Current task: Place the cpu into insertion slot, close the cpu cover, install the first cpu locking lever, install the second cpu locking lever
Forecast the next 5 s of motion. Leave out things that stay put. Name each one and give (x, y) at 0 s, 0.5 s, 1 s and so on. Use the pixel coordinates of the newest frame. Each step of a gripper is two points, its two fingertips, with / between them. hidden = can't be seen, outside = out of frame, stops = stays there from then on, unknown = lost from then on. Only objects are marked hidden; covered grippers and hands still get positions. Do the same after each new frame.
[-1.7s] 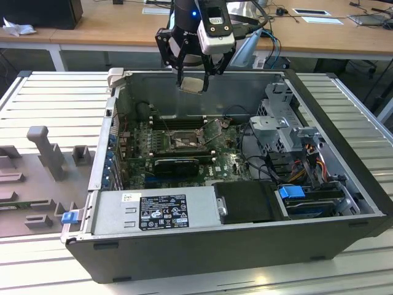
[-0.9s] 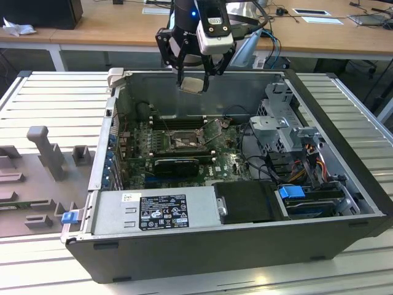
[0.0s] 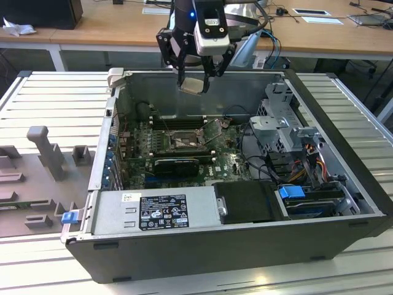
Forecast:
silver CPU chip: (192, 86) (192, 86) (192, 87) (192, 87) (192, 88) (193, 88) (193, 88) (193, 89) (193, 91) (193, 93) (194, 95)
gripper: (204, 91)/(183, 86) (204, 91)/(183, 86) (204, 92)/(184, 86) (204, 92)/(184, 86) (204, 93)/(184, 87) (205, 93)/(184, 87) (205, 93)/(185, 87) (205, 95)/(186, 87) (205, 97)/(188, 88) (205, 100)/(189, 90) (204, 103)/(191, 92)

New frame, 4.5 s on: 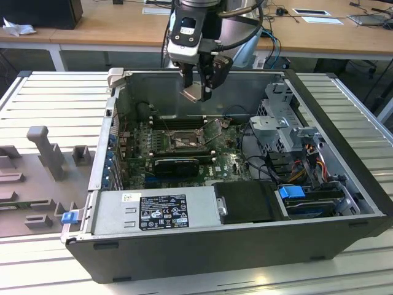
silver CPU chip: (193, 93) (194, 95) (194, 98) (194, 101) (194, 104) (194, 107) (194, 110) (194, 113) (194, 116) (193, 119) (191, 122)
gripper: (205, 100)/(189, 90) (204, 103)/(191, 92) (204, 105)/(192, 94) (203, 110)/(192, 97) (202, 113)/(192, 100) (201, 116)/(193, 103) (200, 120)/(194, 107) (198, 123)/(193, 109) (197, 125)/(193, 111) (195, 128)/(194, 115) (194, 133)/(192, 119)

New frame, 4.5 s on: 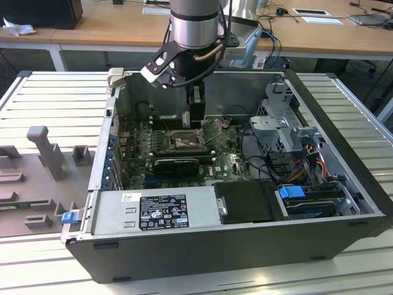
silver CPU chip: (193, 119) (191, 122) (190, 125) (188, 127) (187, 130) (186, 133) (186, 135) (185, 136) stops
gripper: (195, 128)/(194, 115) (194, 133)/(192, 119) (191, 137)/(188, 123) (189, 139)/(187, 126) (189, 139)/(186, 126) (187, 141)/(185, 129) (187, 144)/(185, 131) (186, 145)/(185, 133) stops

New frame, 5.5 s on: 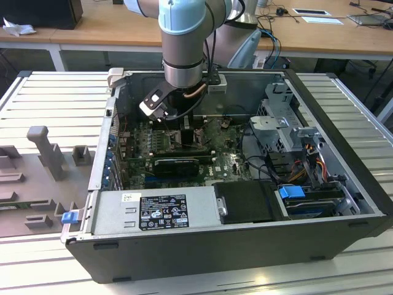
gripper: (186, 148)/(185, 134) (187, 149)/(185, 133) (186, 148)/(185, 135) (186, 149)/(185, 134) (187, 149)/(185, 133) (187, 146)/(185, 133) (186, 139)/(186, 139) (186, 139)/(186, 139) (186, 139)/(186, 139) (187, 137)/(187, 137) (188, 129)/(188, 129)

